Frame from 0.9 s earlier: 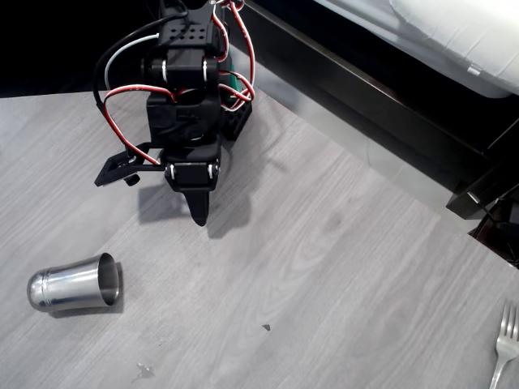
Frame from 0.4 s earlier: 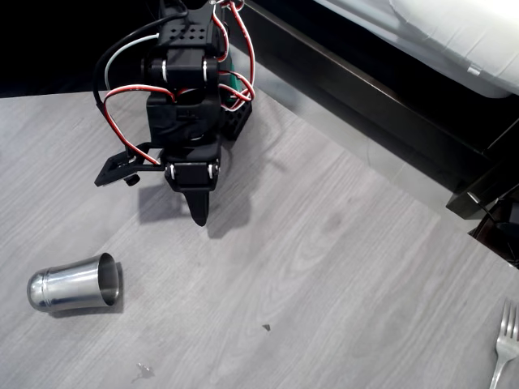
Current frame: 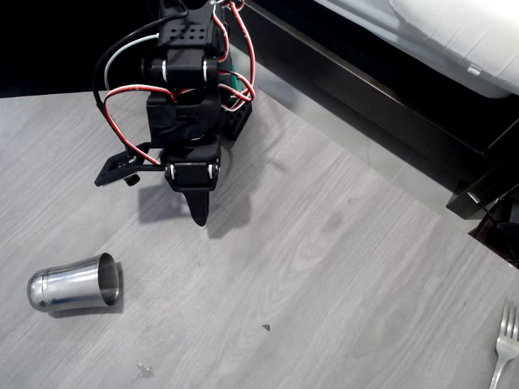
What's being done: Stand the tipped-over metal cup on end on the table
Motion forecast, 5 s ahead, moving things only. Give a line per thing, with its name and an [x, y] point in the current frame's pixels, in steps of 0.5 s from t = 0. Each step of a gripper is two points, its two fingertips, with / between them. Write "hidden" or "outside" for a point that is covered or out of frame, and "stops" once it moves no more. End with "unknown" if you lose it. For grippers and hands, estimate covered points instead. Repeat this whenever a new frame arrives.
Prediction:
metal cup: [75, 284] [75, 284] [75, 284] [75, 284] [75, 284] [75, 284] [75, 284] [75, 284] [74, 285] [88, 297] [102, 308]
gripper: [203, 225]/[202, 225] [201, 225]/[201, 225] [125, 217]/[124, 217] [16, 263]/[15, 264] [30, 268]/[24, 282] [51, 264]/[37, 329] [59, 264]/[48, 329] [63, 272]/[55, 333] [69, 276]/[66, 306] [42, 277]/[36, 308] [59, 321]/[69, 350]

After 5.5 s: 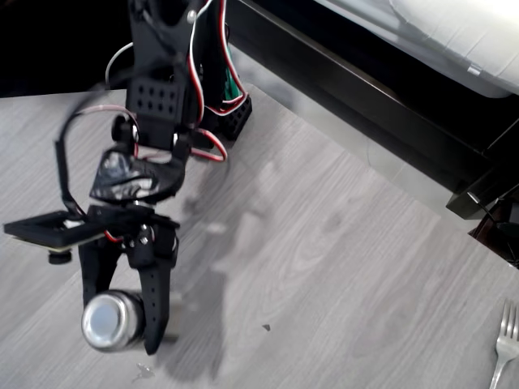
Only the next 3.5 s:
metal cup: [116, 320] [135, 329] [154, 338] [161, 341] stops
gripper: [98, 343]/[131, 352] [125, 352]/[160, 358] [134, 360]/[166, 366] [127, 354]/[191, 368] [49, 293]/[45, 280] [179, 241]/[179, 241] [196, 225]/[196, 225] [196, 225]/[196, 225]

